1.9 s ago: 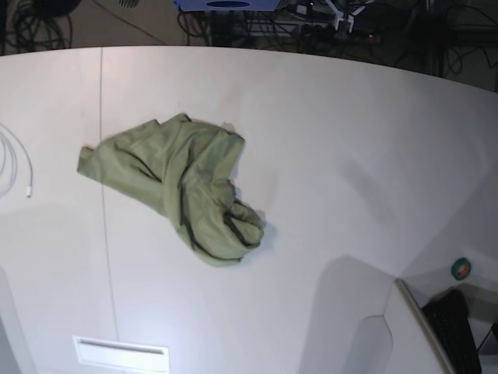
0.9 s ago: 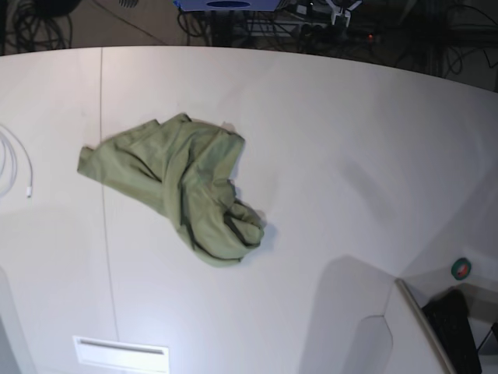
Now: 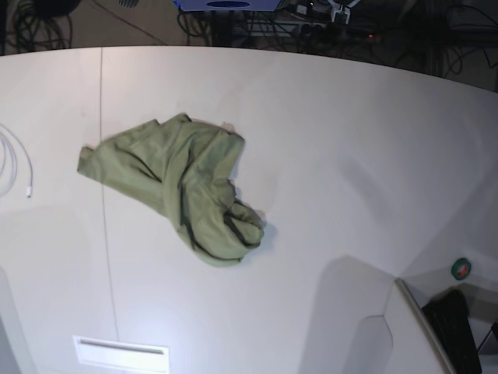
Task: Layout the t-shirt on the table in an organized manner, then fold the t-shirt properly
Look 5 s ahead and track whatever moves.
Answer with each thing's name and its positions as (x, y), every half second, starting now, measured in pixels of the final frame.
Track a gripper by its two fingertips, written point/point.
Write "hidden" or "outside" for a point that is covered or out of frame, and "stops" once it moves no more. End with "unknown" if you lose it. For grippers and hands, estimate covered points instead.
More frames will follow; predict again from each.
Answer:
green t-shirt: (184, 182) (184, 182) (184, 182) (184, 182) (184, 182) (184, 182) (184, 182) (184, 182) (183, 182) (183, 188) (186, 194)
robot's left gripper: outside outside outside outside outside (367, 18)/(367, 18) (352, 130)/(351, 130) (291, 151)/(257, 142) (252, 160)/(215, 150) (238, 173)/(237, 172) (232, 223)/(231, 222)
robot's right gripper: outside outside outside outside outside outside (82, 73)/(82, 73) (123, 118)/(94, 126) (116, 139)/(87, 147) (118, 148)/(91, 154) (96, 164)/(73, 156)

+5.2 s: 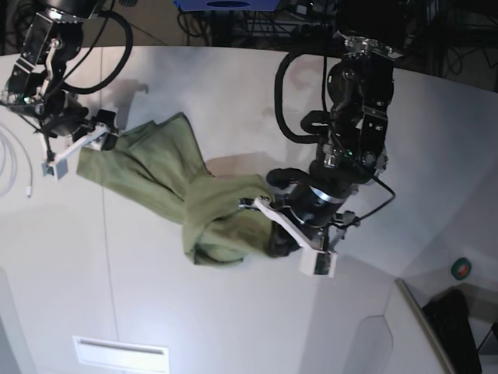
green t-shirt: (188, 196) (233, 207) (236, 195) (240, 182) stops
robot's left gripper: (271, 249)/(270, 249) (388, 259)/(387, 260) (424, 200)/(423, 201) (432, 201)/(408, 209) (409, 160)/(376, 170) (349, 128)/(324, 142) (315, 166)/(297, 185) (350, 195)/(343, 207) (359, 184)/(359, 185) (386, 183)/(386, 184) (382, 136)/(377, 140)
robot's right gripper: (108, 151)/(85, 143) (148, 163)/(135, 166) (144, 163)/(144, 163) (117, 173)/(116, 173) (89, 164)/(89, 164) (94, 163)/(93, 163) (95, 149)/(95, 149) (96, 147)/(95, 147) (106, 154)/(105, 154) (144, 153)/(116, 152) (141, 149)/(124, 147)

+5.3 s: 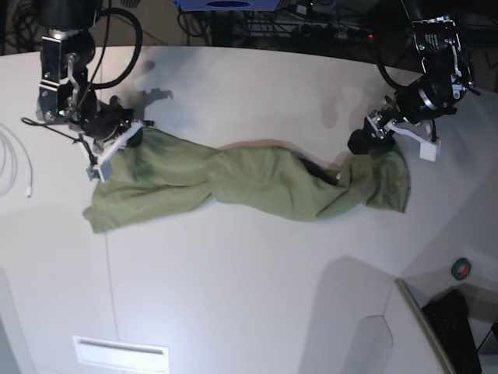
green t-shirt: (240, 181) (238, 179) (238, 179) (237, 178) (201, 241) (166, 304) (189, 221) (185, 203) (180, 201) stops
robot's left gripper: (374, 135)/(355, 151) (357, 140)/(338, 157) (359, 150)/(354, 173) (345, 182)/(345, 183) (368, 254)/(367, 255) (327, 338)/(326, 340) (324, 194)/(322, 194) (381, 177)/(359, 203) (442, 164)/(442, 164) (369, 190)/(368, 190) (284, 209)/(255, 184)
robot's right gripper: (135, 144)/(134, 144) (135, 141)/(134, 141) (134, 141)/(133, 140) (133, 141)/(133, 141) (63, 214)/(62, 214) outside (66, 131)/(66, 131) (65, 122)/(64, 122) (70, 114)/(58, 113) (62, 126)/(40, 127) (66, 122)/(44, 122)

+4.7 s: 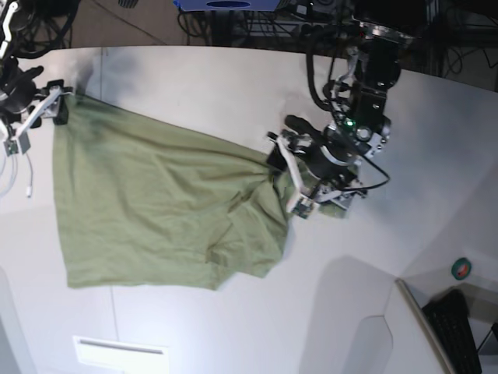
green t-shirt: (177, 199) (177, 199) (177, 199) (183, 198) (200, 194) (214, 192) stops
robot's left gripper: (312, 200)/(278, 181) (289, 199)/(261, 174) (292, 195)/(266, 171) (291, 198)/(291, 198) (364, 216)/(364, 216) (363, 229)/(363, 229) (387, 242)/(363, 249) (411, 155)/(388, 163) (376, 138)/(355, 144) (404, 125)/(386, 136) (377, 138)/(359, 147)
robot's right gripper: (62, 128)/(40, 129) (66, 123)/(44, 124) (65, 127)/(44, 127) (65, 126)/(44, 127) (105, 138)/(88, 142) (105, 147)/(105, 147) (87, 145)/(87, 145) (60, 150)/(60, 150) (87, 146)/(54, 144) (82, 139)/(53, 130) (91, 128)/(65, 118)

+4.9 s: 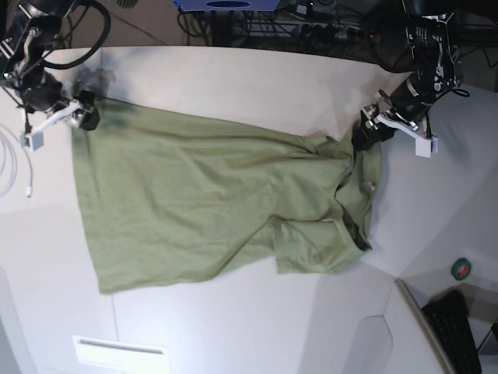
green t-shirt: (213, 192) (213, 192) (209, 189) (193, 175) (196, 184) (195, 190) (196, 191) (197, 191) (197, 191) (196, 190) (199, 181)
robot's left gripper: (377, 137)/(358, 145) (368, 138)/(355, 146) (358, 175)/(358, 175) (381, 195)/(380, 195) (366, 196)/(365, 196) (330, 232)/(329, 232) (341, 219)/(318, 228) (377, 166)/(352, 176) (354, 177)/(329, 185) (329, 177)/(325, 179) (345, 159)/(344, 159)
robot's right gripper: (89, 130)/(63, 119) (110, 128)/(83, 121) (73, 126)/(72, 126) (43, 126)/(42, 126) (58, 146)/(57, 146) (62, 175)/(61, 175) (62, 171)/(61, 171) (61, 170)/(60, 170) (61, 170)/(60, 170) (61, 169)/(61, 169) (62, 135)/(61, 135)

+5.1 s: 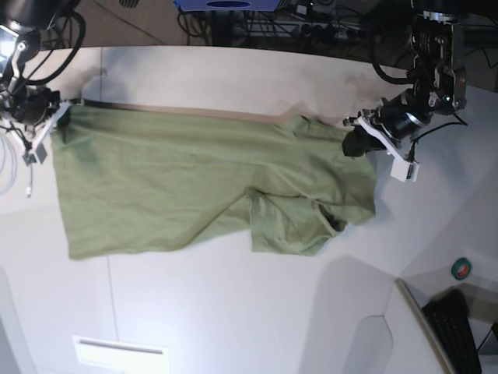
green t-shirt: (200, 178) (188, 157) (206, 219) (177, 257) (163, 224) (164, 211) (173, 223) (178, 230) (180, 228) stops
robot's left gripper: (347, 153)/(346, 153) (354, 124)/(353, 124) (344, 277)/(343, 277) (333, 341)/(332, 341) (314, 261)/(313, 261) (297, 332)/(296, 331) (289, 336)/(288, 337) (299, 328)/(257, 335) (359, 209)/(342, 214) (344, 166)/(343, 166) (343, 157)/(343, 157)
robot's right gripper: (64, 127)/(63, 127) (39, 95)/(38, 95) outside outside outside outside (28, 294)/(27, 293) (27, 271)/(4, 263) (11, 165)/outside (40, 148)/(40, 148) (46, 113)/(46, 113)

